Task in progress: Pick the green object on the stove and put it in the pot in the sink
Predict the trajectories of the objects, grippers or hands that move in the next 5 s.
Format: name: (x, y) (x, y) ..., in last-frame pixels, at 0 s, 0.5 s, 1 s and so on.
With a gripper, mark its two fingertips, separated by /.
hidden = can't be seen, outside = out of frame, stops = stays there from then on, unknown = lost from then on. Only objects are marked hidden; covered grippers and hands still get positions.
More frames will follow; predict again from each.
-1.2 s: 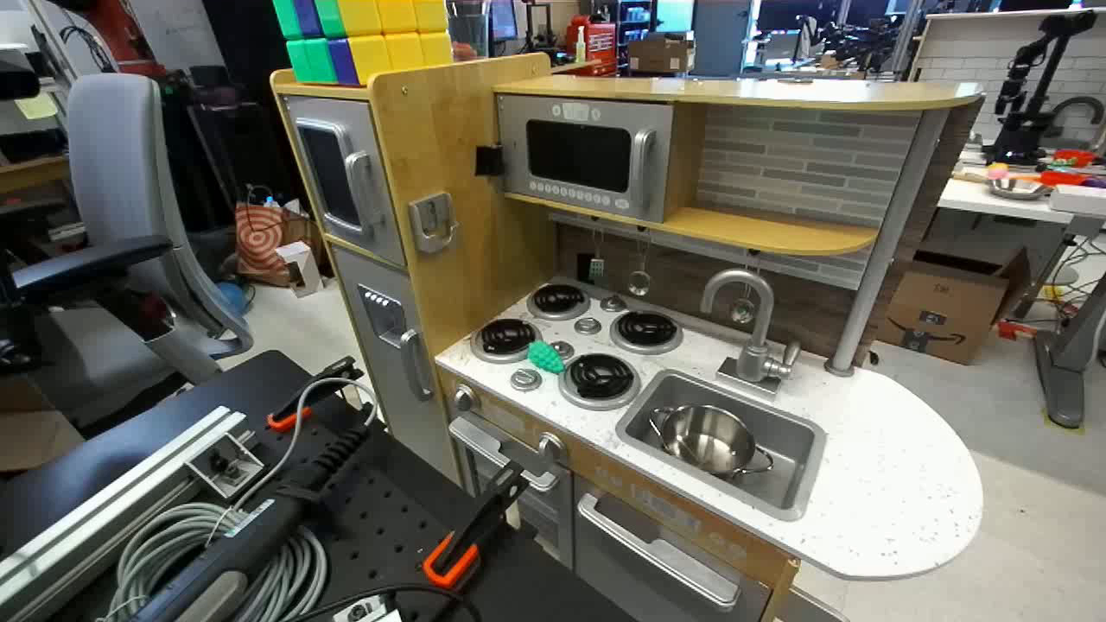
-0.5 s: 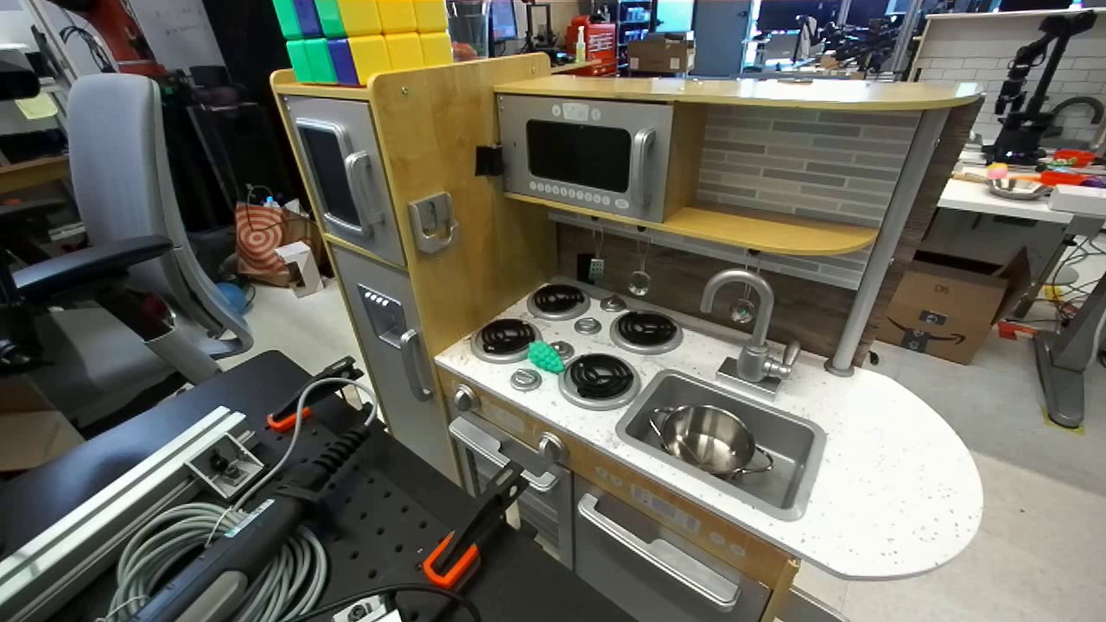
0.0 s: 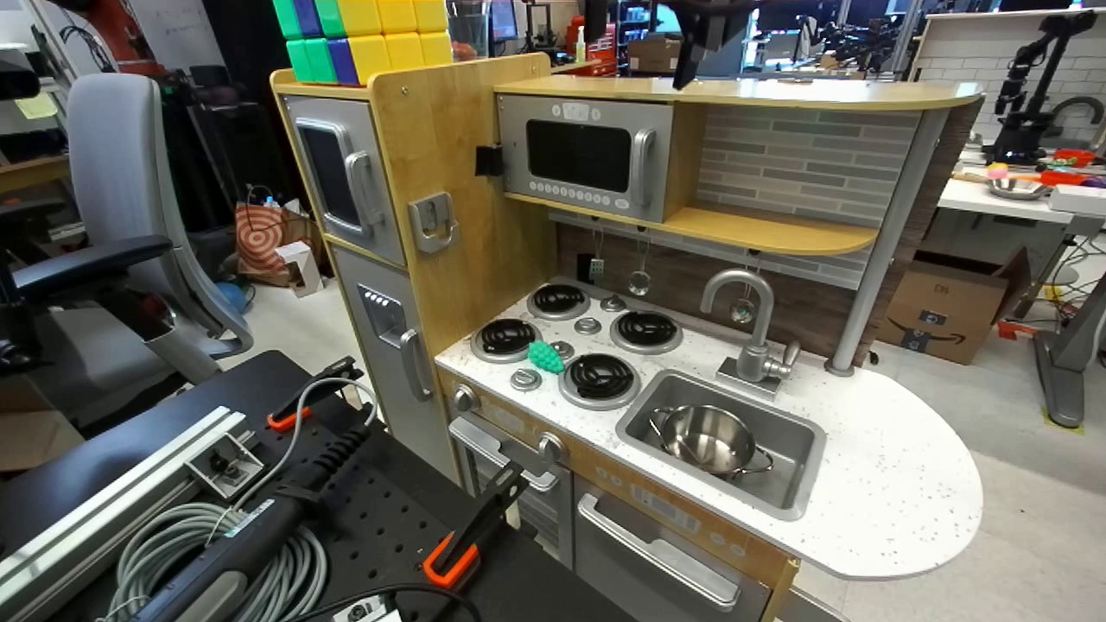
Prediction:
gripper: (675, 65)/(591, 22) (677, 126)/(600, 88) (630, 140)/(543, 106) (598, 171)/(513, 134) (606, 195)/(507, 172) (582, 203)/(481, 184) (617, 188)/(528, 191) (592, 254)/(522, 267) (594, 302)/(534, 315) (596, 300)/(538, 313) (564, 297)/(512, 308)

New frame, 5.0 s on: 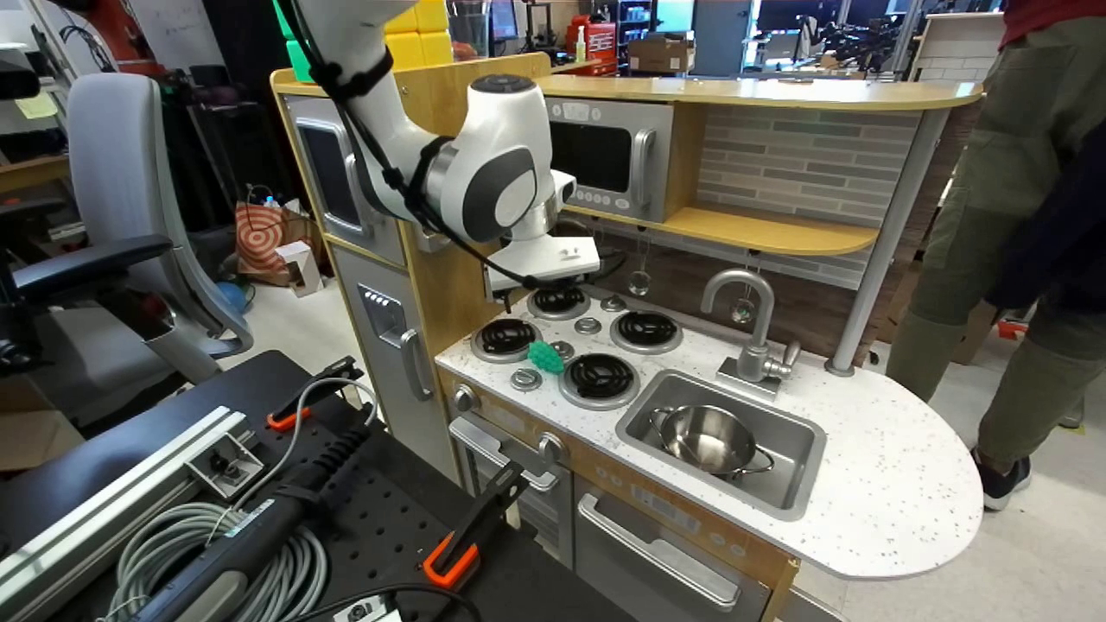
green toy grapes: (544, 356) (544, 356) (544, 356) (544, 356) (546, 354) (552, 353) (616, 358) (680, 362) (721, 387) (715, 406) (707, 418)
gripper: (564, 297)/(512, 308) (573, 320)/(526, 338) (561, 332)/(513, 347) (563, 338)/(515, 351) (569, 349)/(524, 358) (562, 358)/(538, 361) (585, 352)/(561, 354) (693, 369)/(662, 368) (740, 401)/(705, 396) (732, 423)/(702, 416) (720, 435)/(688, 425)

